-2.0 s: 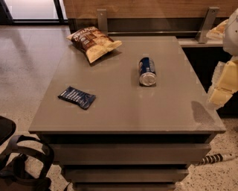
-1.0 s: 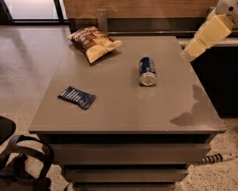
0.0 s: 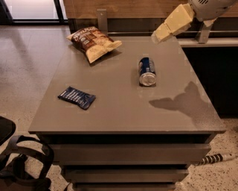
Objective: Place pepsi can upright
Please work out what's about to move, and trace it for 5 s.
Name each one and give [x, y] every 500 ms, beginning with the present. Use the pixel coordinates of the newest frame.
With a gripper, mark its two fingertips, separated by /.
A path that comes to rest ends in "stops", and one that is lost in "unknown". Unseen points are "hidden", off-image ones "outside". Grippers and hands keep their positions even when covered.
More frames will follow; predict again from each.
robot gripper with yellow fingers: [154, 41]/[206, 25] [149, 37]/[202, 26] [141, 37]/[196, 31] [136, 41]/[192, 37] [135, 47]/[191, 42] [131, 54]/[183, 51] [126, 59]/[178, 57] [126, 62]/[176, 62] [127, 64]/[177, 66] [126, 66]/[176, 67] [126, 68]/[174, 67]

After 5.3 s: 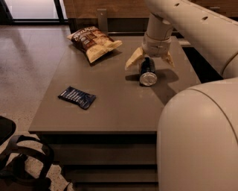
blue pepsi can: [148, 72] [149, 71] [149, 70] [149, 70] [151, 67] [161, 59] [170, 51] [175, 42] [175, 37] [174, 33] [173, 32]
robot gripper with yellow fingers: [126, 69]/[174, 67] [132, 72]/[166, 69] [139, 75]/[159, 72] [138, 75]/[159, 72] [140, 71]/[161, 68] [150, 61]/[171, 59] [159, 54]/[178, 49] [164, 45]/[178, 39] [164, 40]/[176, 33] [163, 37]/[174, 30] [162, 37]/[173, 29]

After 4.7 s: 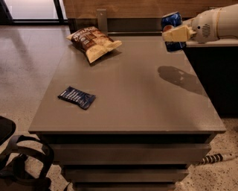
blue pepsi can: [173, 32] [172, 32] [171, 32] [167, 33] [166, 36] [166, 41] [163, 47] [163, 51] [162, 56] [162, 59] [162, 60]
robot gripper with yellow fingers: [163, 37]/[173, 28] [162, 37]/[172, 29] [161, 38]/[171, 29] [158, 39]/[168, 29] [158, 42]/[168, 31] [158, 47]/[167, 35] [155, 53]/[165, 41] [155, 56]/[165, 44] [154, 60]/[165, 50] [154, 62]/[165, 52] [154, 63]/[165, 54]

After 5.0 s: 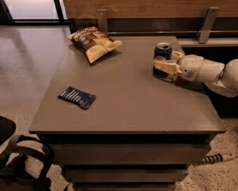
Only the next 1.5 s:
robot gripper with yellow fingers: [154, 63]/[165, 54] [153, 63]/[164, 54] [150, 66]/[163, 53] [147, 68]/[163, 52]

